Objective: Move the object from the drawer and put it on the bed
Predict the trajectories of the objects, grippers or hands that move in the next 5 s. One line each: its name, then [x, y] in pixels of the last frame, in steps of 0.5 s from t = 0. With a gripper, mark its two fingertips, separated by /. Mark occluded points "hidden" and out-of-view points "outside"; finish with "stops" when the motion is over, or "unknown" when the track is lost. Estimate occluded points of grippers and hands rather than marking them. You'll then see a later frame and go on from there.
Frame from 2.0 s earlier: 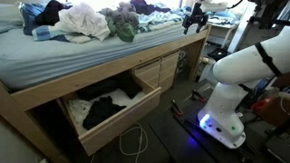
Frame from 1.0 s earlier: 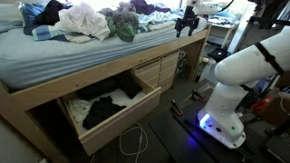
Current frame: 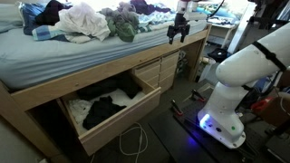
gripper: [181, 42]/[171, 44] [169, 52]/[159, 53] [164, 55]/[154, 55] [163, 56]/[153, 57] [151, 68]/[143, 71] [141, 71]/[134, 76] [140, 71]/[133, 76] [135, 78]/[129, 84] [124, 85]/[117, 90] [121, 87]/[115, 93] [118, 94]/[111, 101]

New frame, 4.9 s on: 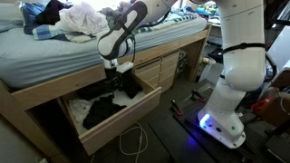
gripper: [120, 91]/[113, 98] [113, 100]/[103, 107] [112, 101]/[102, 108] [111, 105]/[100, 112] [113, 105]/[102, 112] [113, 106]/[102, 113] [111, 109]/[101, 117] [109, 111]/[99, 119] [111, 114]/[101, 122] [110, 116]/[104, 121] [106, 117]/[105, 118]

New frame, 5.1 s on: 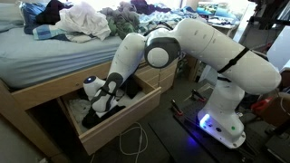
black garment: [101, 113] [100, 113] [100, 112] [99, 111] [98, 109] [97, 104] [96, 98] [96, 93] [94, 88] [94, 83] [97, 66]
gripper: [106, 117]/[104, 118] [101, 114]/[99, 115] [98, 111]/[96, 112] [95, 108]/[93, 109] [94, 103]/[92, 105] [94, 91]/[92, 93] [92, 78]/[90, 80] [87, 63]/[85, 65] [85, 57]/[83, 59] [86, 57]/[84, 59] [84, 32]/[82, 35]

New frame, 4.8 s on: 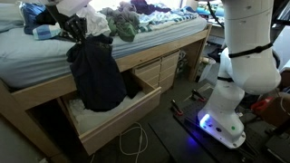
black garment: [97, 74] [97, 55] [97, 37] [95, 29] [97, 26] [96, 27] [93, 27] [93, 25] [94, 25] [94, 24] [94, 21]
gripper: [86, 45]/[84, 47] [84, 14]/[83, 17] outside outside outside outside outside outside outside outside outside

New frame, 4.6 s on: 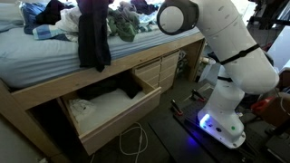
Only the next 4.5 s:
black garment: [94, 24] [94, 20] [94, 15] [93, 11] [94, 19] [96, 23] stops
gripper: outside outside outside outside outside [95, 3]/[93, 3] [98, 3]/[89, 4] outside outside outside

